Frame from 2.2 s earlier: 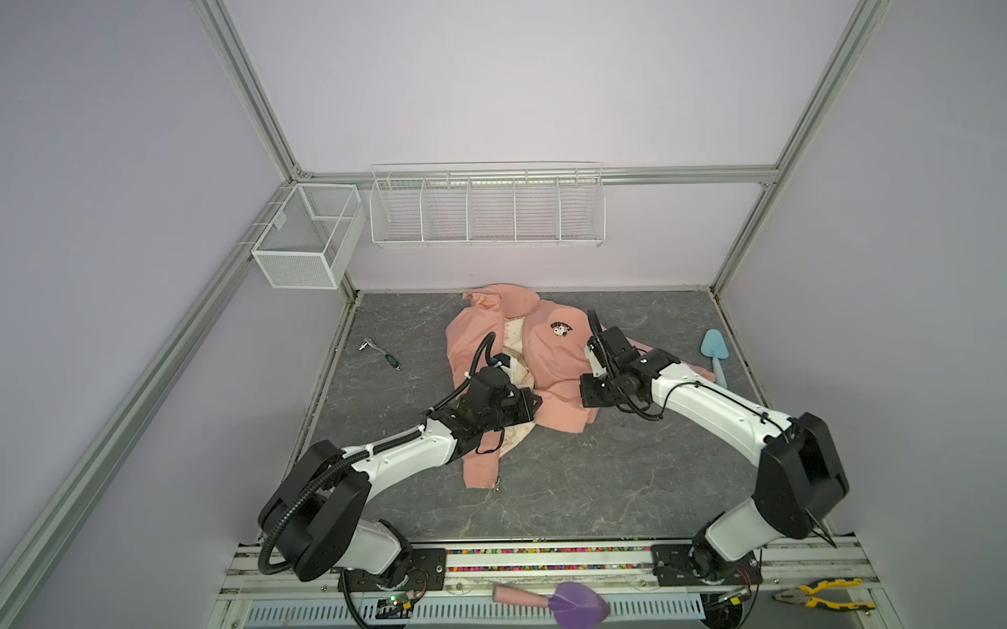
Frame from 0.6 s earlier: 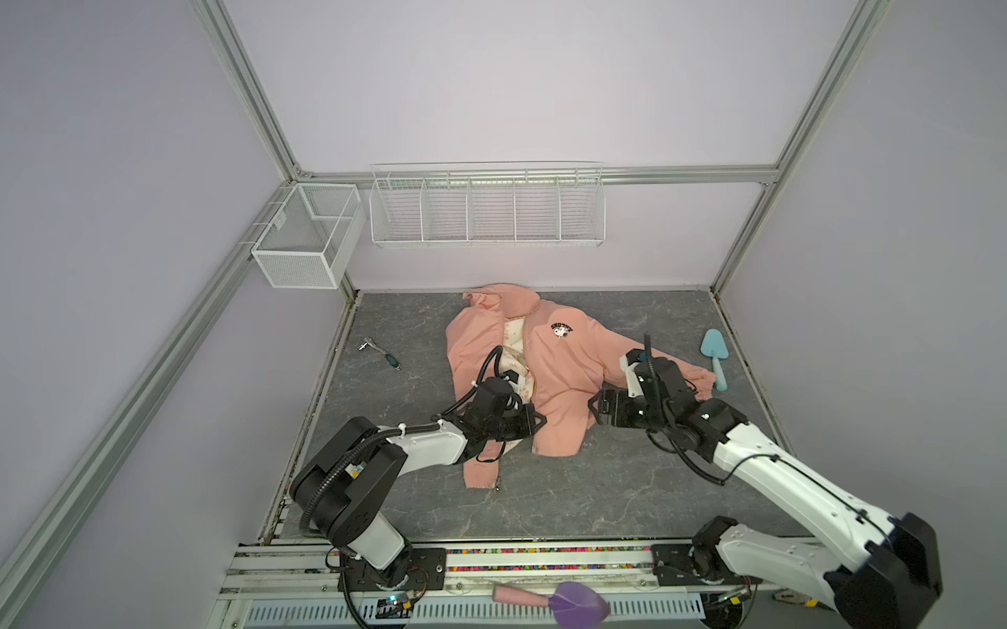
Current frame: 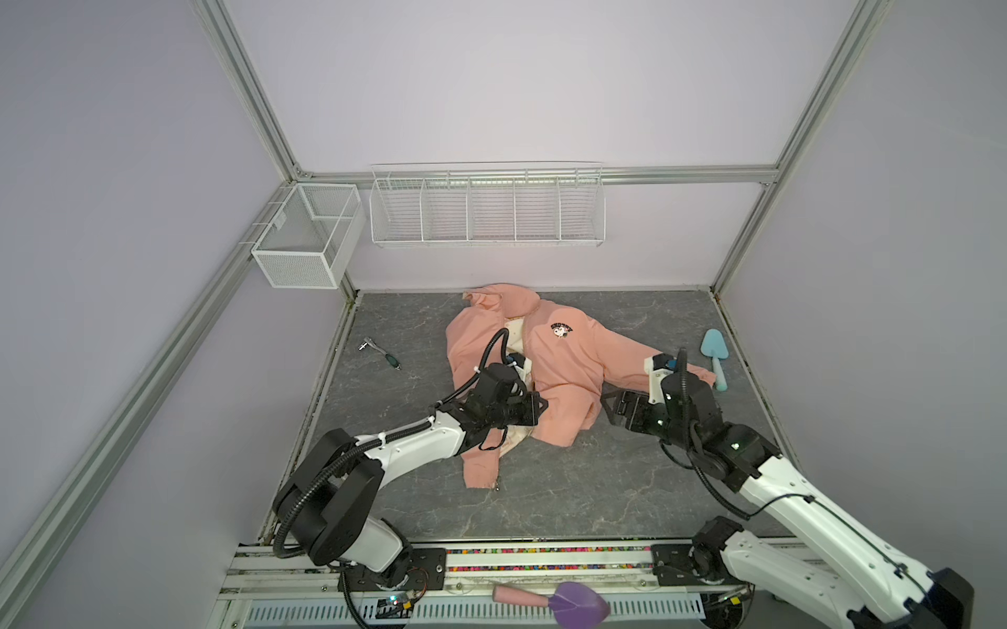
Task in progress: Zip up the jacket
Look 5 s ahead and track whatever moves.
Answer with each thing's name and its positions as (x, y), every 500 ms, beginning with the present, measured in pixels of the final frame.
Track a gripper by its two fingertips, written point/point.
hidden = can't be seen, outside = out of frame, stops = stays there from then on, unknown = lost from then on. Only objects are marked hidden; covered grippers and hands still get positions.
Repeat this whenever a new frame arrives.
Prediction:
robot's left gripper: (545, 404)/(547, 404) (547, 406)/(549, 406) (560, 404)/(562, 404) (570, 388)/(571, 387) (572, 386)/(573, 386) (562, 391)/(563, 390) (563, 398)/(564, 397) (555, 399)/(556, 398) (549, 405)/(553, 402) (564, 421)/(570, 417) (572, 430)/(579, 427)
robot's right gripper: (602, 398)/(633, 405) (556, 426)/(576, 434) (547, 427)/(566, 442) (553, 420)/(566, 435) (540, 420)/(554, 434) (562, 430)/(584, 441) (556, 437)/(583, 445) (552, 430)/(569, 436) (568, 424)/(569, 424) (581, 438)/(581, 438) (589, 438)/(590, 438)

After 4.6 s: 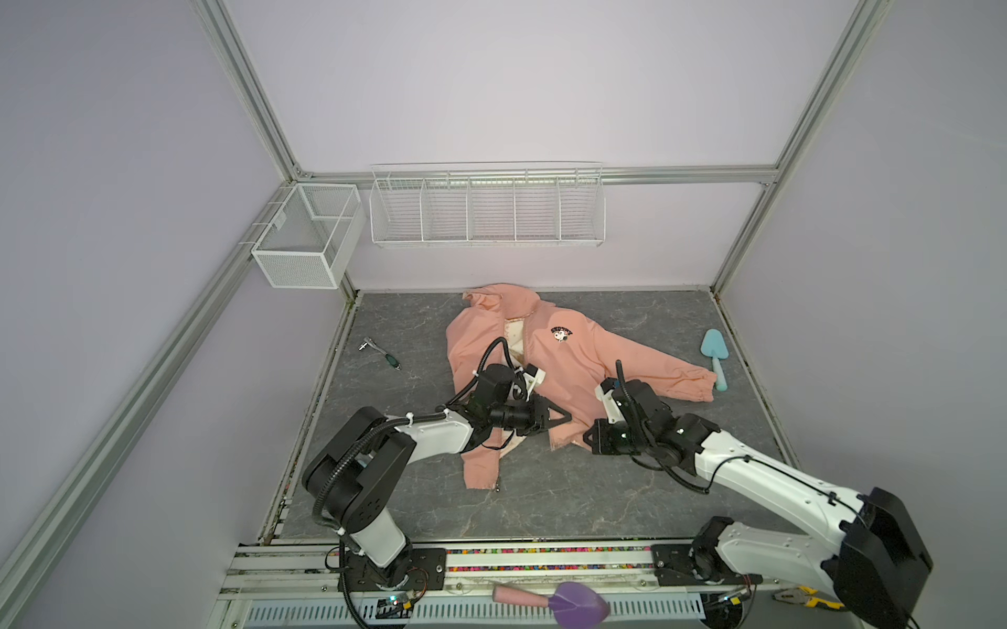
robot's left gripper: (565, 422)/(571, 419) (573, 428)/(579, 426) (577, 433)/(583, 431) (577, 436)/(583, 434) (582, 435)/(583, 434) (584, 435)/(584, 434) (579, 444)/(580, 444) (579, 447)/(580, 447) (586, 435)/(587, 434) stops
robot's right gripper: (585, 438)/(585, 438) (589, 438)/(591, 438) (588, 440)/(590, 440) (594, 441)/(596, 441) (591, 439)/(604, 440) (588, 438)/(607, 448) (543, 451)/(566, 460) (526, 457)/(549, 465) (549, 445)/(568, 454) (568, 426)/(585, 433) (572, 424)/(584, 430)

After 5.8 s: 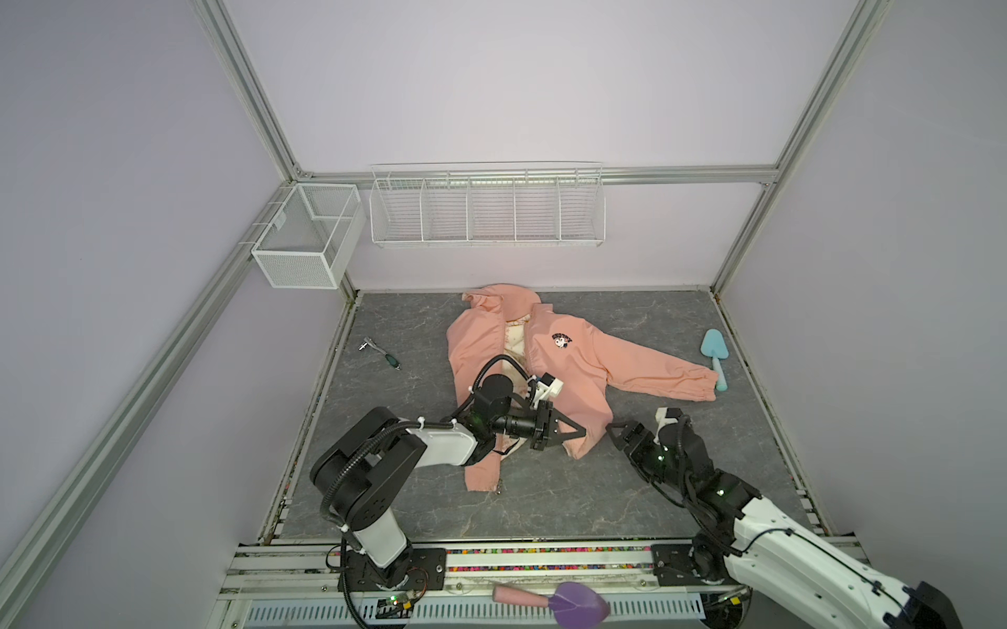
robot's left gripper: (584, 436)/(585, 435) (582, 436)/(583, 435) (578, 430)/(578, 429) (581, 409)/(583, 409) (562, 417)/(563, 417) (554, 418)/(556, 417) (554, 418)/(556, 417) (555, 420)/(558, 418) (561, 420)/(563, 419) (568, 412)/(569, 411) (570, 412)/(571, 411)
robot's right gripper: (608, 426)/(625, 447) (599, 418)/(610, 432) (610, 374)/(610, 375) (634, 344)/(635, 345) (590, 358)/(591, 358) (579, 359)/(599, 367) (585, 397)/(603, 405) (577, 422)/(594, 431) (567, 436)/(587, 447) (561, 430)/(577, 444) (561, 415)/(572, 426)

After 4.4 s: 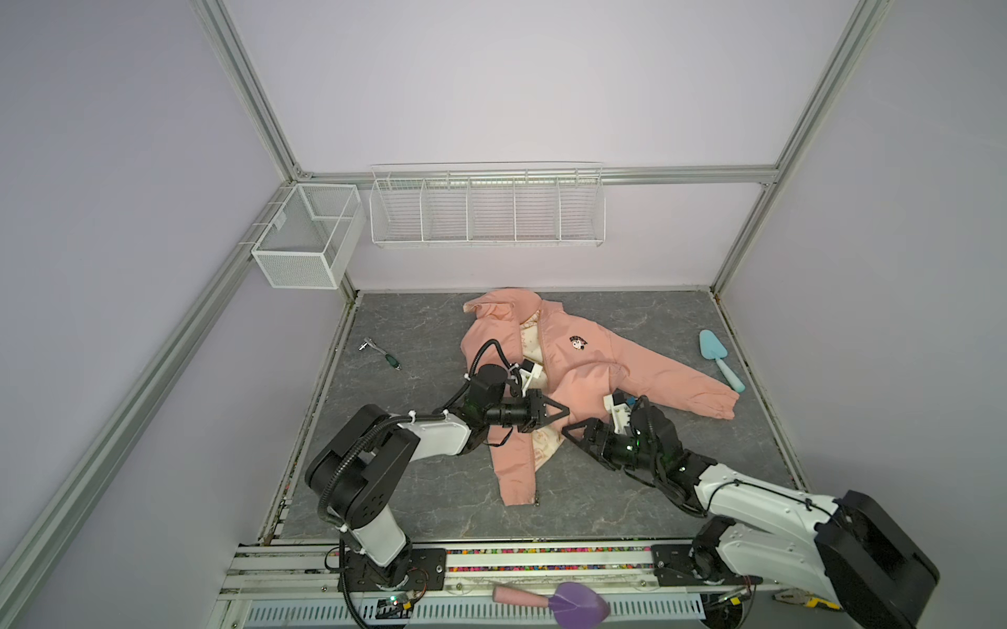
robot's left gripper: (568, 413)/(569, 412) (570, 410)/(571, 410) (570, 412)/(571, 411) (570, 413)/(571, 412) (569, 414)/(570, 413) (569, 415)/(570, 414) (569, 415)/(570, 414) (568, 417)/(569, 416) (568, 417)/(569, 416) (555, 420)/(561, 416) (520, 443)/(530, 439)
robot's right gripper: (563, 430)/(580, 444) (560, 416)/(573, 429) (566, 416)/(572, 421) (563, 430)/(567, 433) (561, 433)/(563, 434) (560, 432)/(562, 433) (559, 432)/(560, 433) (558, 432)/(559, 433) (557, 434)/(557, 434) (564, 431)/(564, 432) (573, 439)/(574, 439)

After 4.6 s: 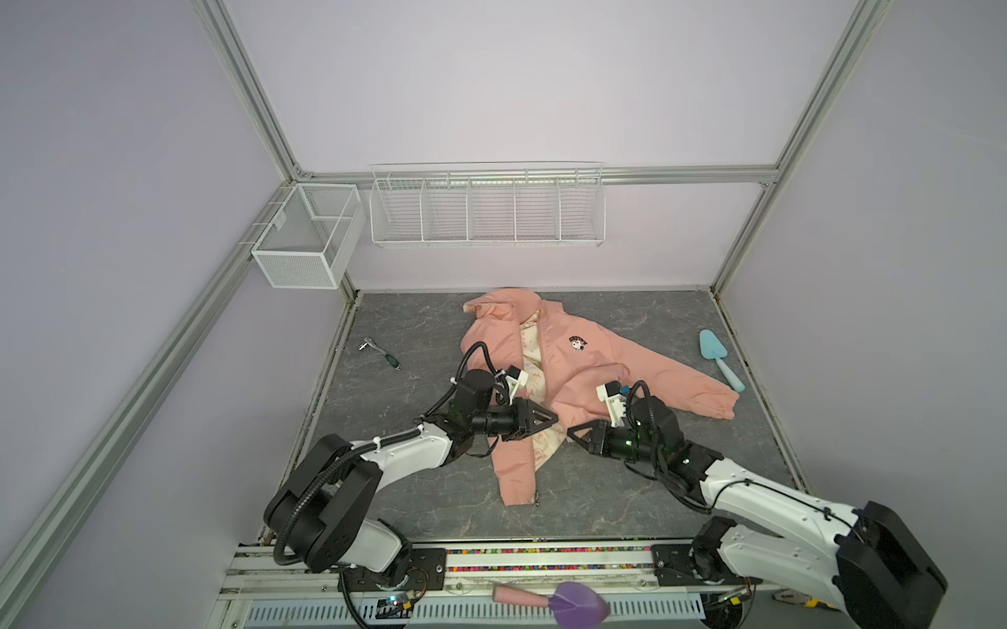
robot's left gripper: (551, 423)/(557, 419) (509, 451)/(520, 447) (488, 478)/(502, 474) (522, 471)/(538, 472) (527, 475)/(541, 477) (513, 471)/(515, 472) (453, 412)/(455, 411) (462, 368)/(465, 367) (542, 398)/(544, 398) (535, 422)/(546, 420) (526, 414)/(538, 412)
robot's right gripper: (568, 432)/(568, 432) (572, 441)/(573, 441) (566, 444)/(566, 444) (586, 440)/(587, 440) (597, 443)/(598, 443) (595, 444)/(596, 444) (568, 443)/(568, 443) (536, 438)/(536, 438) (556, 435)/(557, 435) stops

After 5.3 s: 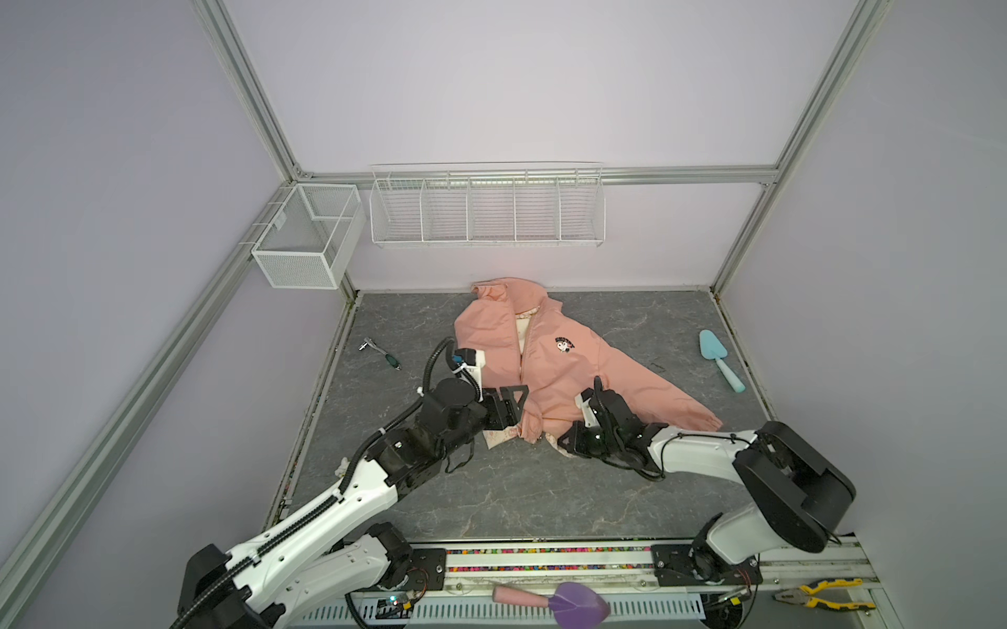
robot's left gripper: (495, 390)/(526, 388) (467, 386)/(503, 378) (499, 434)/(528, 429) (505, 455)/(533, 449) (520, 443)/(546, 438) (525, 434)/(547, 430) (539, 429)/(550, 427) (545, 431)/(548, 431) stops

